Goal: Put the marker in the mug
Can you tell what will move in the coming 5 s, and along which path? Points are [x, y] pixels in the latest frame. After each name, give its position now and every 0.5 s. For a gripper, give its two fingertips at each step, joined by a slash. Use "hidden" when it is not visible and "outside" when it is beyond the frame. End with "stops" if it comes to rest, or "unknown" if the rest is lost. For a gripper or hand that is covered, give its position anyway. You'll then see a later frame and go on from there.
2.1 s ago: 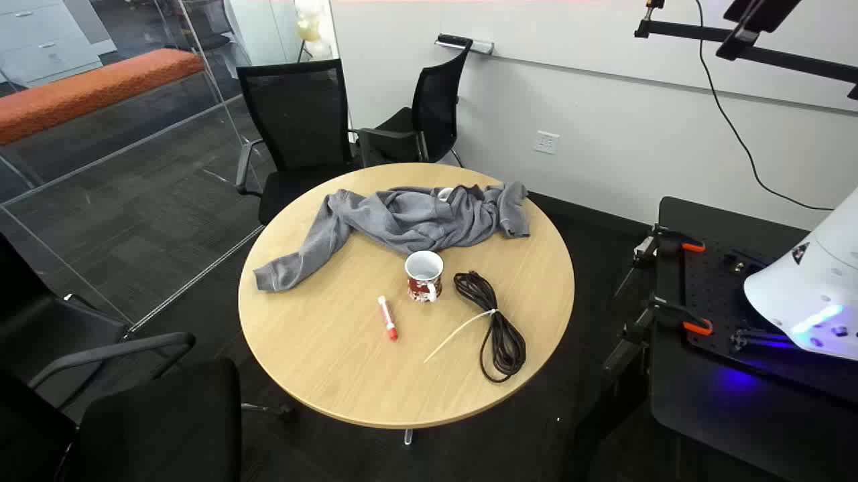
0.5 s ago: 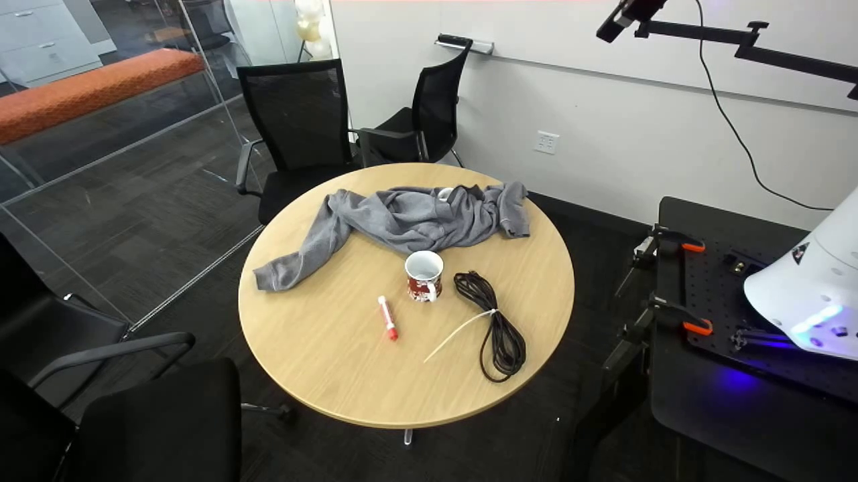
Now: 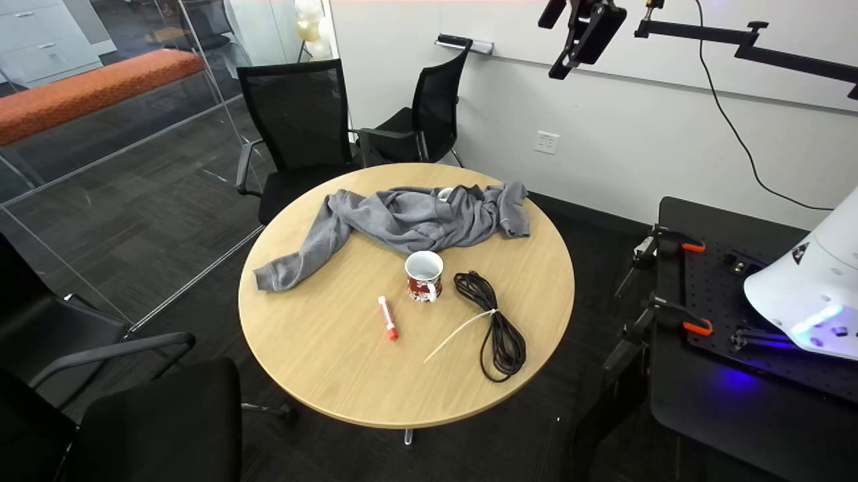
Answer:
gripper: [542, 27]/[553, 74] [514, 88]/[537, 131] [506, 107]/[531, 148] [499, 101]/[521, 144] [448, 117]/[474, 158] [410, 165]/[447, 194] [395, 199]/[437, 218] [387, 220]/[429, 237] [385, 224]/[427, 241] [382, 257]/[422, 270] [379, 277]/[419, 286]

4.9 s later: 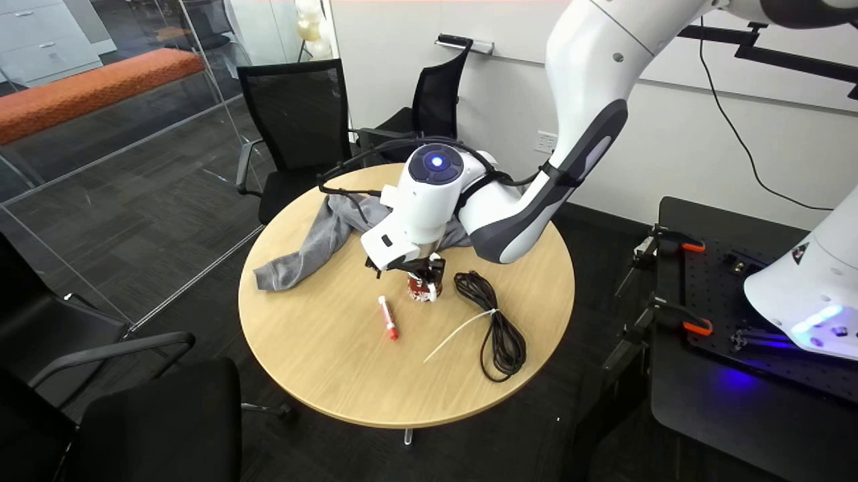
gripper: [380, 275]/[420, 285] [377, 289]/[416, 295] [380, 300]/[418, 304] [378, 305]/[416, 309] [376, 308]/[413, 312] [376, 311]/[412, 316] [376, 314]/[412, 318] [375, 316]/[411, 320] [377, 318]/[412, 322] [380, 320]/[411, 325] [385, 321]/[397, 323]

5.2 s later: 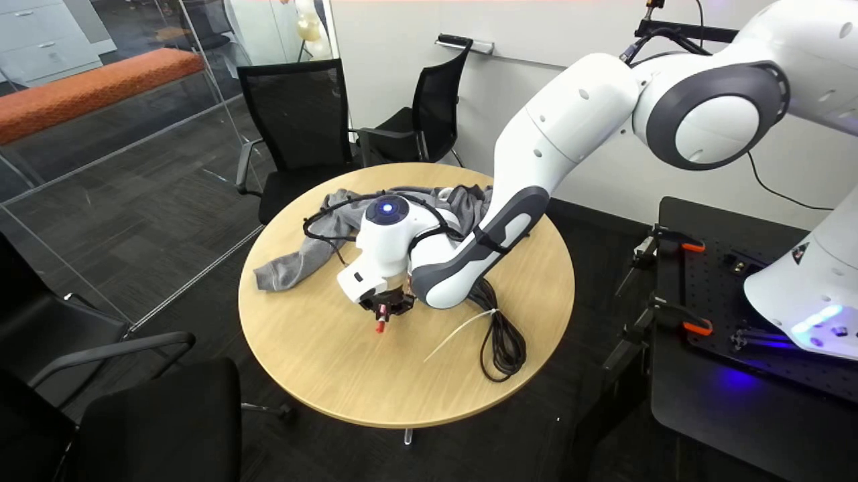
white marker with red cap: [383, 312] [367, 286] [383, 260] [407, 234] [439, 210] [458, 196] [464, 198] [465, 206] [459, 216] [448, 226] [443, 228]
gripper: [379, 316]/[387, 318] [360, 292]/[368, 294] [365, 270]/[373, 272] [397, 239]/[404, 244] [429, 216]/[435, 221] [452, 199]/[458, 205] [451, 203]/[457, 210] [452, 208]/[458, 215] [448, 229]/[454, 235] [435, 232]/[441, 238] [427, 231]/[433, 237]

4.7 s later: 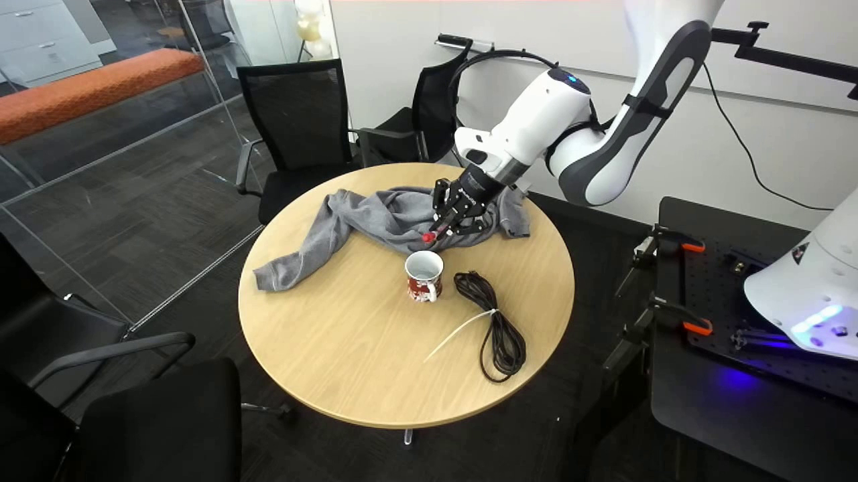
white marker with red cap: [446, 225] [441, 229] [437, 233] [434, 236] [431, 240] [429, 244] [426, 248] [424, 255] [426, 267] stops
gripper: [432, 230]/[438, 236] [425, 232]/[430, 239] [421, 235]/[426, 241] [418, 237]/[423, 244] [413, 242]/[418, 248] [414, 245]/[418, 251] [410, 247]/[415, 253] [407, 252]/[411, 258] [406, 247]/[414, 259] [401, 227]/[420, 254] [397, 192]/[418, 224]

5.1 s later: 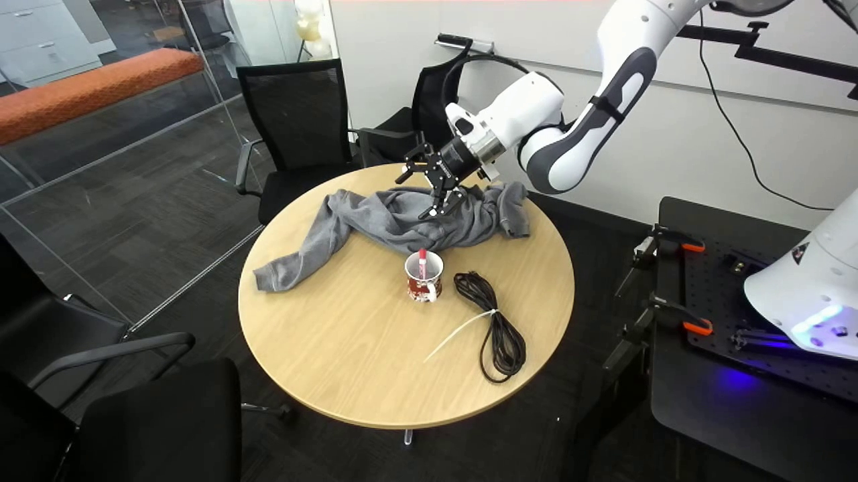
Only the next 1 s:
gripper: [398, 184]/[419, 217] [403, 159]/[424, 195] [427, 150]/[447, 187]

